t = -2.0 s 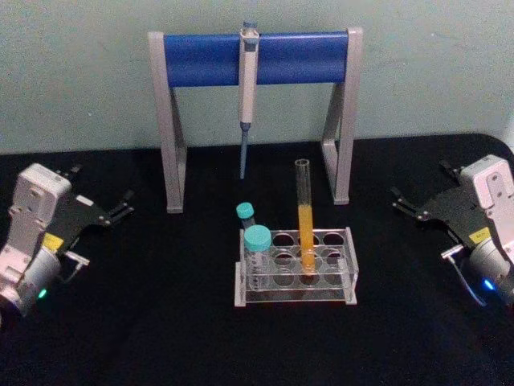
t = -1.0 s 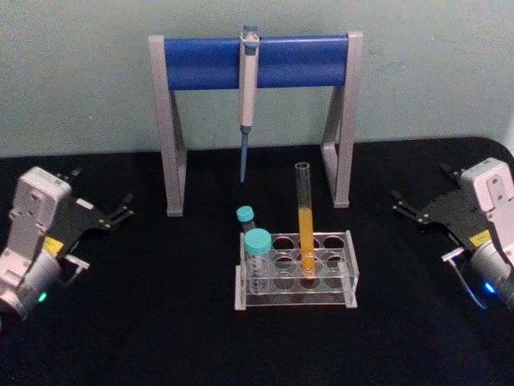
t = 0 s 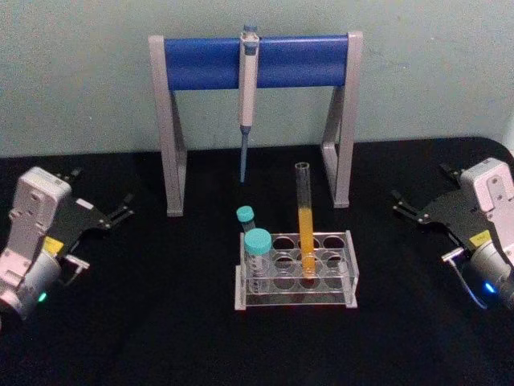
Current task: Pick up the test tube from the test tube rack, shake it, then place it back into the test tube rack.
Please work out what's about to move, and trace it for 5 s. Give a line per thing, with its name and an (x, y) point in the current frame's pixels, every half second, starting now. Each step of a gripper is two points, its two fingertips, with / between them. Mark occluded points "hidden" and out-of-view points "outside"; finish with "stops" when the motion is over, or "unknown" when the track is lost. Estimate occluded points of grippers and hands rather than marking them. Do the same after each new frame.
robot's right gripper: (400, 196)/(445, 171) (400, 196)/(445, 171) (389, 202)/(434, 176) (349, 225)/(388, 197) (314, 243)/(348, 215) (293, 226)/(327, 199) (282, 224)/(316, 198) (282, 226)/(316, 199) (288, 220)/(309, 203) (296, 215)/(304, 209) (296, 213)/(304, 207)

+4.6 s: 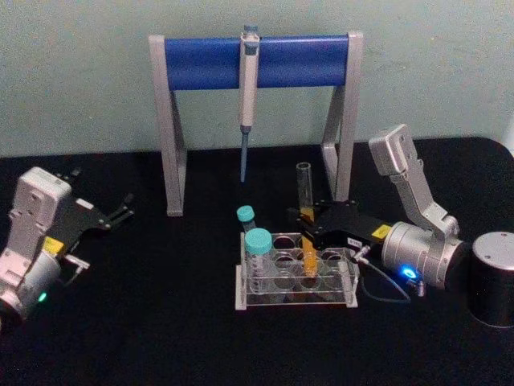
glass test tube with orange liquid: (307, 220) (309, 218) (312, 216) (316, 195) (316, 174) (315, 152) (323, 159) (317, 183) (306, 164) (311, 159) (327, 172)
robot's right gripper: (296, 215)/(304, 209) (295, 212)/(304, 206) (300, 211)/(308, 203) (303, 195)/(312, 188) (308, 160)/(317, 152) (302, 147)/(311, 140) (331, 156)/(340, 149) (312, 184)/(321, 176) (281, 160)/(289, 152) (300, 145)/(310, 138) (314, 146)/(324, 140)

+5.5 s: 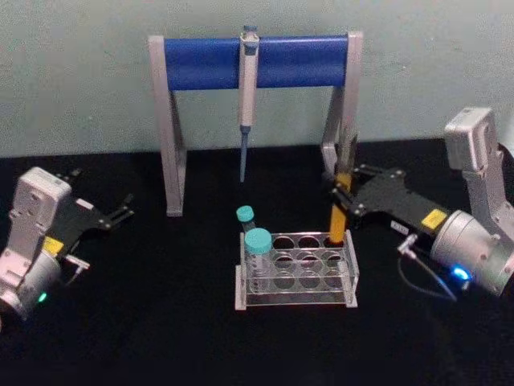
glass test tube with orange liquid: (343, 185) (308, 172) (302, 155) (316, 150) (330, 161) (315, 182) (298, 164) (313, 146) (316, 149) stops
robot's right gripper: (329, 181)/(339, 173) (283, 182)/(291, 173) (293, 149)/(302, 142) (302, 149)/(311, 142) (324, 159)/(333, 152) (297, 194)/(305, 186) (280, 155)/(290, 148) (303, 145)/(313, 139) stops

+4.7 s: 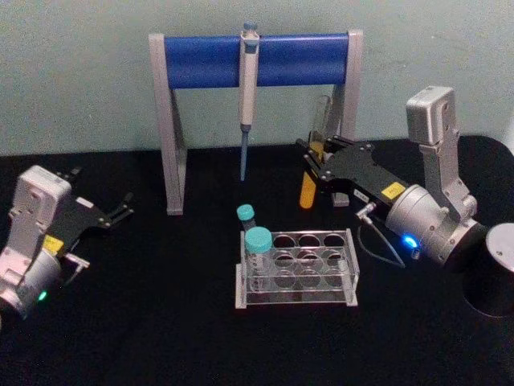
glass test tube with orange liquid: (315, 152) (316, 154) (317, 157) (317, 171) (316, 185) (316, 191) (315, 195) (314, 200) (313, 208) (312, 216) (312, 220)
robot's right gripper: (304, 148)/(314, 142) (304, 148)/(314, 142) (305, 152)/(315, 145) (310, 177)/(318, 169) (305, 186)/(313, 178) (305, 189)/(314, 181) (304, 193)/(312, 186) (304, 201)/(312, 193) (303, 208)/(311, 201) (301, 215)/(309, 208) (300, 219)/(309, 212)

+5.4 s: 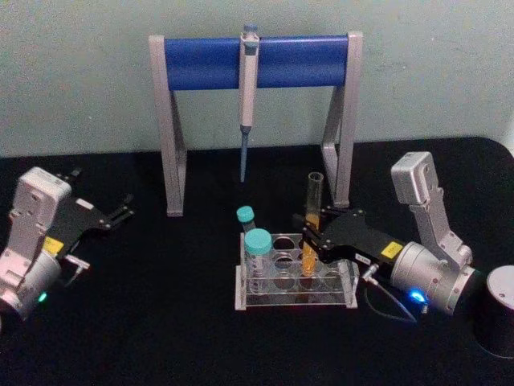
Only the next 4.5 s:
robot's right gripper: (300, 220)/(308, 213) (301, 220)/(309, 212) (294, 224)/(314, 207) (287, 231)/(321, 201) (296, 232)/(330, 202) (347, 212)/(388, 185) (375, 222)/(420, 205) (367, 245)/(410, 229) stops

